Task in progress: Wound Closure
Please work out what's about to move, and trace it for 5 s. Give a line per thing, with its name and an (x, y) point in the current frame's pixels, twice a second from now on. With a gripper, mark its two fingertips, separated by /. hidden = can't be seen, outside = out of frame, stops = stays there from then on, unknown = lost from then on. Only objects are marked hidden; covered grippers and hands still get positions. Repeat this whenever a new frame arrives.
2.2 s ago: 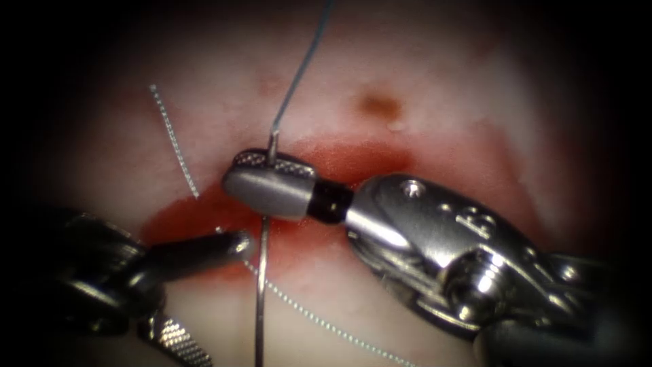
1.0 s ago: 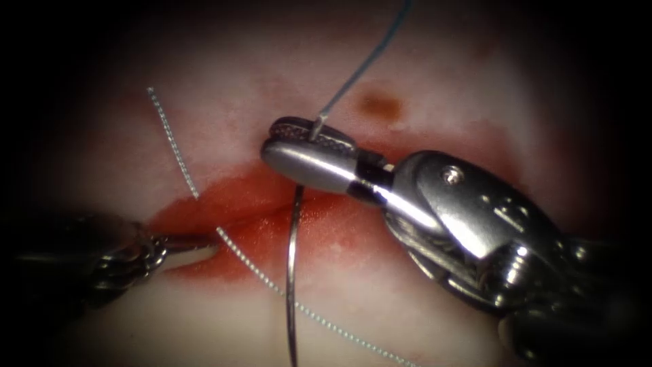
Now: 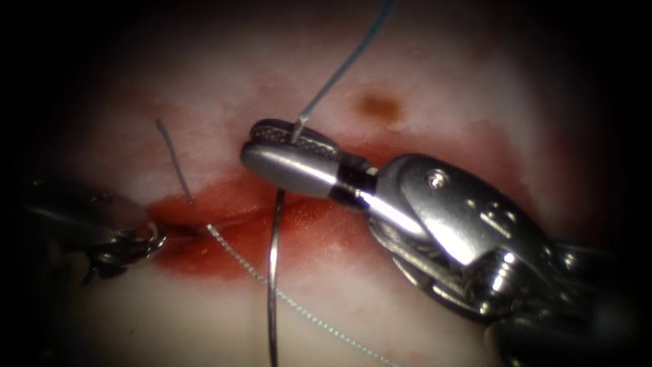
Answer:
curved metal suture needle: (276, 245) (277, 241) (278, 230) (293, 211) (253, 131) (207, 157) (174, 172) (185, 153) (192, 171) (183, 176) (182, 185)
blue-green suture thread: (279, 216) (298, 209) (331, 219) (331, 204) (331, 250) (325, 241) (319, 230) (318, 214) (336, 214) (336, 229) (340, 245)
left gripper: (208, 240)/(206, 233) (223, 222)/(220, 217) (208, 233)/(206, 228) (175, 261)/(173, 256) (188, 274)/(188, 268) (197, 271)/(197, 265) (204, 269)/(204, 263) stops
right gripper: (251, 131)/(240, 154) (250, 123)/(240, 146) (250, 110)/(242, 135) (268, 88)/(260, 111) (211, 18)/(200, 46) (158, 52)/(152, 81) (118, 71)/(116, 102) (126, 50)/(124, 81) (119, 88)/(120, 116) (110, 91)/(111, 121) (105, 102)/(107, 132)

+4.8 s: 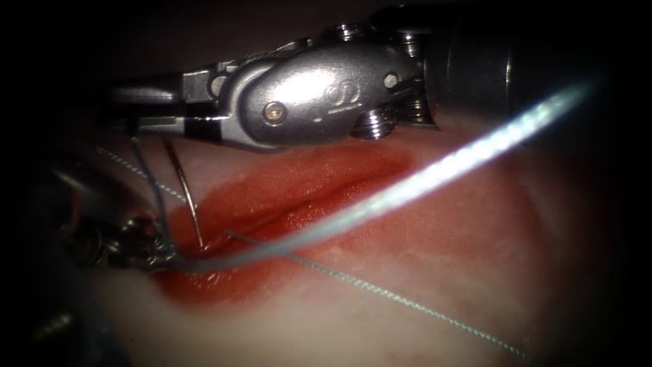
curved metal suture needle: (177, 178) (189, 194) (190, 195) (197, 210) (200, 211) (201, 213) (208, 207) (205, 228) (206, 234) (210, 218) (210, 203)
blue-green suture thread: (336, 238) (346, 257) (332, 213) (314, 199) (275, 209) (270, 209) (321, 214) (277, 209) (267, 214) (294, 228) (319, 233)
left gripper: (206, 269)/(206, 263) (206, 269)/(206, 263) (207, 270)/(207, 264) (211, 273)/(211, 267) (215, 279)/(216, 273) (217, 282)/(218, 276) (212, 278)/(213, 272) (219, 285)/(220, 279) (220, 288)/(221, 282) (216, 284)/(217, 278) (210, 279)/(211, 273)
right gripper: (105, 93)/(106, 123) (106, 116)/(109, 144) (112, 110)/(114, 140) (119, 127)/(121, 158) (126, 125)/(127, 155) (126, 129)/(128, 158) (129, 125)/(130, 154) (124, 146)/(127, 176) (130, 150)/(131, 180) (142, 129)/(141, 157) (146, 112)/(143, 139)

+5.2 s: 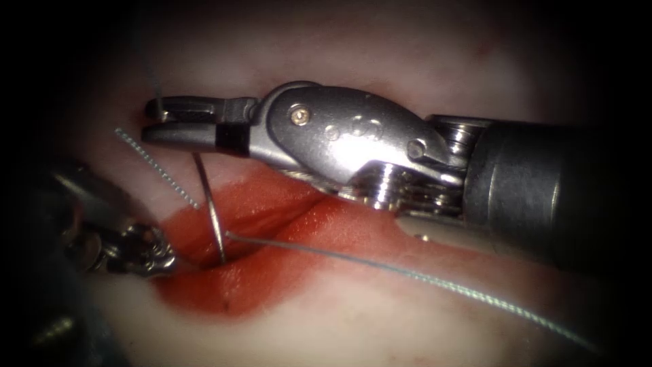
curved metal suture needle: (209, 200) (211, 196) (214, 192) (214, 194) (210, 209) (204, 233) (197, 252) (193, 272) (194, 272) (199, 269) (201, 259)
blue-green suture thread: (321, 232) (321, 223) (321, 214) (323, 200) (326, 180) (326, 171) (296, 181) (235, 186) (234, 185) (238, 184) (242, 182)
left gripper: (209, 278)/(210, 272) (206, 278)/(208, 272) (204, 278)/(205, 271) (201, 278)/(202, 272) (197, 280)/(198, 274) (195, 283)/(196, 277) (195, 283)/(196, 277) (193, 283)/(194, 277) (180, 282)/(182, 276) (145, 274)/(147, 310) (141, 251)/(138, 359)
right gripper: (146, 107)/(143, 135) (160, 111)/(154, 135) (174, 115)/(165, 135) (181, 129)/(173, 145) (178, 160)/(173, 169) (172, 187)/(169, 195) (165, 203)/(162, 212) (162, 218)/(159, 227) (164, 218)/(161, 227) (169, 215)/(166, 224) (172, 206)/(169, 216)

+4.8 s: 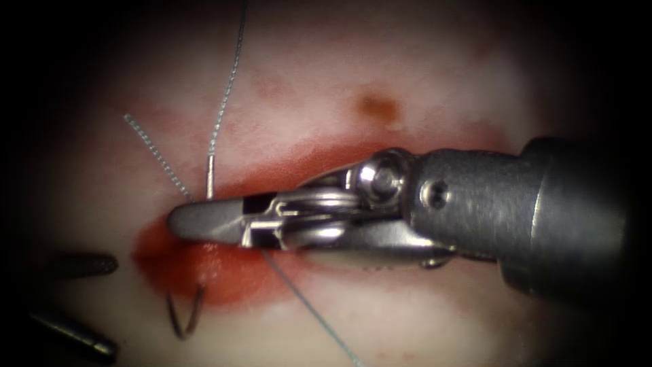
curved metal suture needle: (202, 265) (201, 250) (203, 248) (204, 248) (200, 249) (191, 248) (187, 242) (186, 235) (178, 214) (127, 179) (64, 190)
blue-green suture thread: (240, 183) (243, 180) (244, 180) (244, 180) (269, 177) (332, 167) (338, 167) (332, 182) (352, 215) (332, 235) (317, 219)
left gripper: (116, 264)/(116, 354) (177, 230)/(171, 366) (197, 254)/(191, 324) (209, 271)/(204, 314) (214, 283)/(211, 315) (211, 290)/(210, 317) (211, 293)/(210, 316) (208, 274)/(205, 294) (186, 165)/(184, 181) (108, 89)/(107, 102) (52, 139)/(50, 151)
right gripper: (172, 212)/(169, 221) (171, 198)/(168, 207) (174, 194)/(171, 204) (174, 194)/(171, 204) (179, 190)/(169, 209) (192, 180)/(165, 220) (214, 164)/(179, 226) (241, 143)/(206, 213) (251, 130)/(215, 205) (253, 104)/(218, 183) (231, 66)/(205, 128)

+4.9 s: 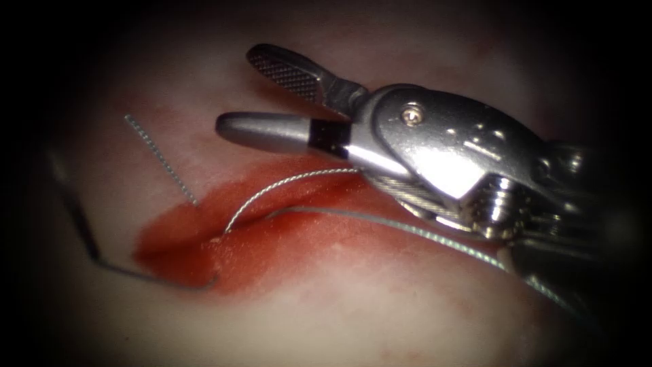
curved metal suture needle: (63, 183) (69, 216) (67, 233) (31, 219) hidden (53, 168) stops
blue-green suture thread: (316, 219) (321, 219) (279, 229) (300, 230) (316, 244) (316, 240) (313, 239) (298, 237) (295, 236) (297, 236) (306, 240)
left gripper: (53, 133)/(51, 145) (49, 166)/(47, 178) (55, 179)/(52, 192) outside outside outside outside outside outside outside outside
right gripper: (248, 53)/(216, 124) (163, 116)/(162, 142) (139, 227)/(143, 244) (182, 353)/(189, 366) (301, 366)/(308, 366) outside (418, 349)/(429, 363) (291, 261)/(310, 342) (235, 225)/(259, 310) (210, 245)/(226, 301) (247, 292)/(249, 307)

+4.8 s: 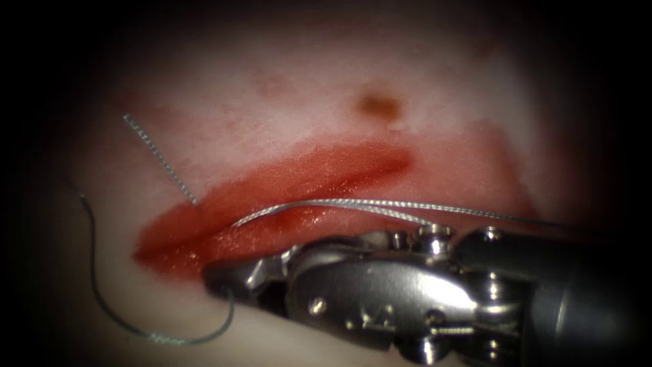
blue-green suture thread: (301, 236) (315, 246) (327, 256) (331, 254) (328, 244) (329, 242) (325, 243) (311, 236) stops
right gripper: (204, 270)/(207, 286) (311, 324)/(312, 337) outside outside outside outside outside (280, 277)/(261, 366) (230, 270)/(210, 328) (251, 273)/(237, 303) (251, 257)/(228, 310)

